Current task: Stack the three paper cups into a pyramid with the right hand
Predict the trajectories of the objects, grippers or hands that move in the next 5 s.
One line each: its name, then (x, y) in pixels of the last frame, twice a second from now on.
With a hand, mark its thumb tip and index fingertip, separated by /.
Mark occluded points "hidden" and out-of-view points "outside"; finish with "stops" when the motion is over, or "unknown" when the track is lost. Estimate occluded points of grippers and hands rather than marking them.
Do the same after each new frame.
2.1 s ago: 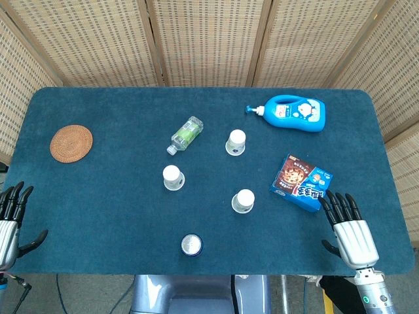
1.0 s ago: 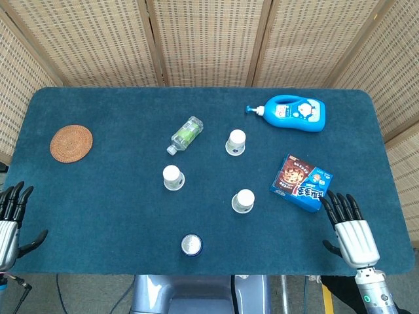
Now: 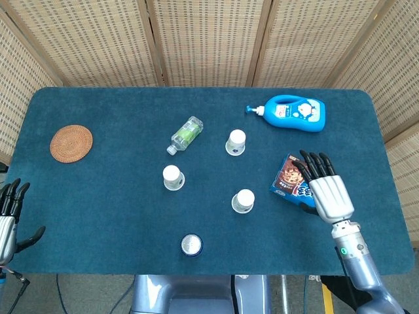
white paper cup: (173, 178) (173, 178) (173, 178) (173, 178) (173, 178) (173, 178) (173, 180) (178, 175) (203, 169) (216, 180) (214, 195)
right robot hand: (301, 205)/(293, 162) (264, 209)/(251, 170) (233, 193)/(217, 155) (203, 184)/(186, 147) (185, 186)/(168, 151) (181, 190)/(165, 159) (179, 191)/(164, 163) (182, 185)/(169, 158) (207, 180)/(195, 152) (221, 191)/(209, 162) (220, 205)/(207, 177)

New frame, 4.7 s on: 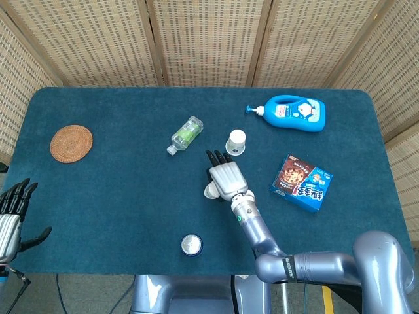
white paper cup: (214, 188) (215, 200) (216, 203) (217, 205) (219, 203) stops
right robot hand: (220, 200)/(208, 171) (221, 210)/(207, 183) (221, 213)/(208, 185) (222, 214)/(209, 186) (224, 213)/(211, 185) (223, 214)/(209, 181) (222, 201)/(208, 164) (231, 173)/(220, 134) (247, 155)/(239, 118) (244, 154)/(237, 121) (243, 154)/(238, 127)

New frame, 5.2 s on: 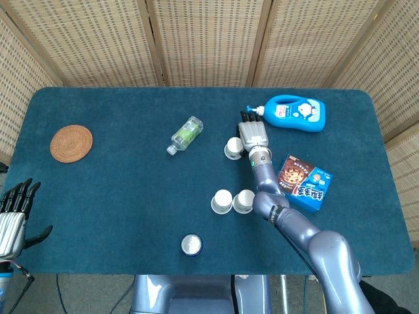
white paper cup: (234, 148) (234, 149) (231, 152) (233, 163) (244, 181) (241, 192) (236, 197) stops
left robot hand: (52, 226)/(40, 183) (51, 226)/(39, 182) (52, 227)/(40, 183) (53, 231)/(42, 186) (56, 234)/(45, 189) (57, 235)/(46, 191) (57, 236)/(46, 191) (57, 236)/(47, 192) (57, 236)/(46, 191) (54, 235)/(42, 190) (45, 231)/(30, 187)
right robot hand: (244, 154)/(238, 130) (244, 155)/(238, 130) (242, 159)/(236, 132) (245, 172)/(238, 141) (256, 191)/(250, 159) (252, 201)/(247, 169) (246, 205)/(242, 174) (246, 205)/(244, 173) (256, 202)/(251, 165) (278, 194)/(273, 148) (312, 209)/(313, 161)

